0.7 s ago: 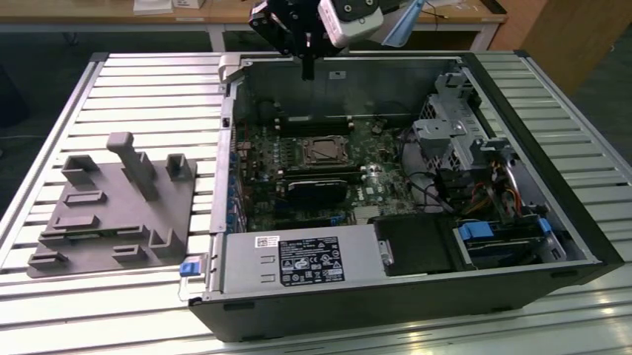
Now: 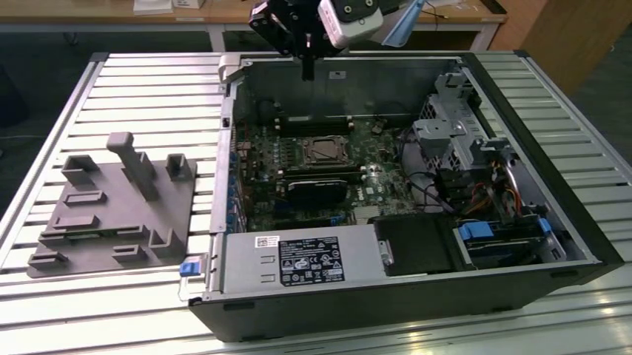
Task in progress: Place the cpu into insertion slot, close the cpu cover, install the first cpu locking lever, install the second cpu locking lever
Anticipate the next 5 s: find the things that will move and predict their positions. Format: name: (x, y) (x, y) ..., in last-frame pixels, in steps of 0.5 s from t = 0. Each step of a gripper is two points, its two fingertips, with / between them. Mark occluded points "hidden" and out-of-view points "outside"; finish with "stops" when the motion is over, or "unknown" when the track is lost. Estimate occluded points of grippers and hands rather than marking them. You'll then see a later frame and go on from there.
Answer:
gripper: (310, 86)/(309, 86) (310, 86)/(309, 86) (309, 87)/(309, 87) (309, 89)/(309, 89) (309, 92)/(309, 92) (309, 97)/(309, 97) (309, 102)/(309, 102) (309, 107)/(309, 107) (310, 111)/(309, 111) (310, 115)/(309, 115) (310, 119)/(310, 119)

